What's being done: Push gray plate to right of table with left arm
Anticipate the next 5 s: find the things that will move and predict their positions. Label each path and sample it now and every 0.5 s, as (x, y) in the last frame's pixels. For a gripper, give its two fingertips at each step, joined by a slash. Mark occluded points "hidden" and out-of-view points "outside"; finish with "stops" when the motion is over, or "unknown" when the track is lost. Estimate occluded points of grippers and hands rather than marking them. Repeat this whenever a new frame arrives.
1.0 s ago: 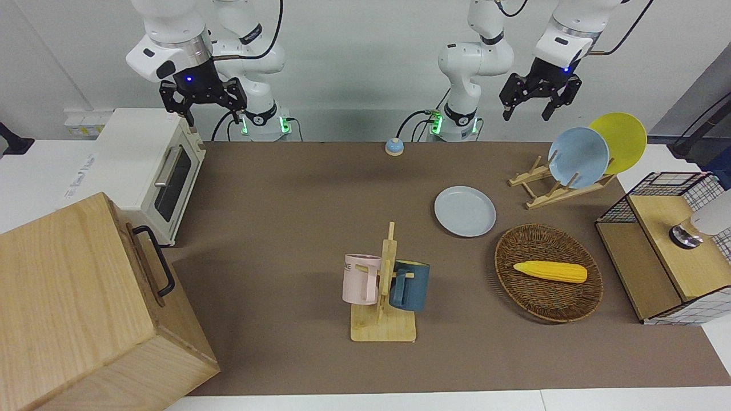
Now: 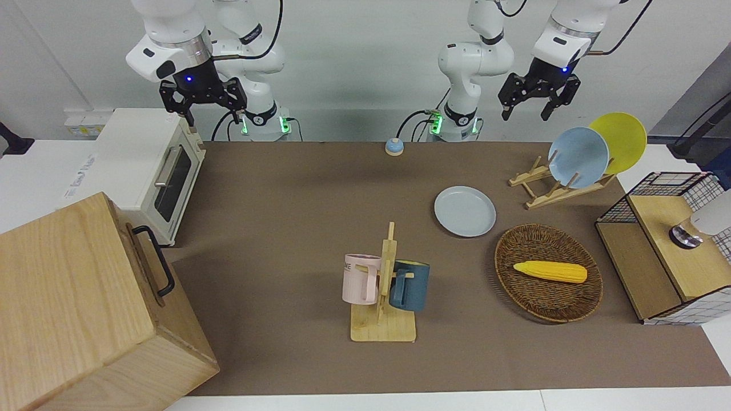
gray plate: (465, 211) (465, 211) (465, 211) (465, 211) (465, 211) (465, 211) (465, 211) (465, 211) (464, 212) (462, 212) (442, 209)
right gripper: (505, 120)/(544, 120) (502, 122)/(541, 122) (500, 125)/(538, 125) (494, 143)/(531, 144) (483, 181)/(515, 183) (477, 198)/(507, 196) (475, 207)/(500, 204) (473, 208)/(497, 205) (479, 208)/(493, 207) (484, 209)/(489, 209) (465, 207)/(469, 207)

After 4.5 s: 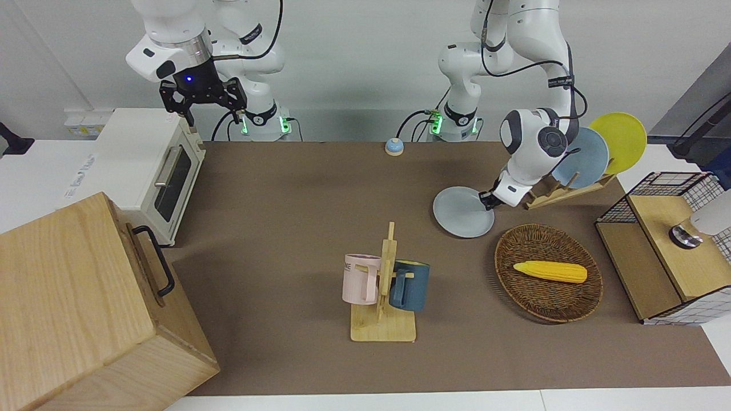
gray plate: (464, 212) (443, 210) (423, 207) (393, 205) (358, 205) (322, 204) (308, 203) stops
right gripper: (485, 209)/(490, 209) (466, 207)/(470, 207) (446, 205)/(451, 205) (417, 203)/(422, 203) (382, 202)/(386, 202) (346, 200)/(351, 200) (332, 200)/(337, 200) (325, 198)/(343, 198) (361, 182)/(391, 183) (404, 178)/(438, 179) (440, 173)/(474, 173)

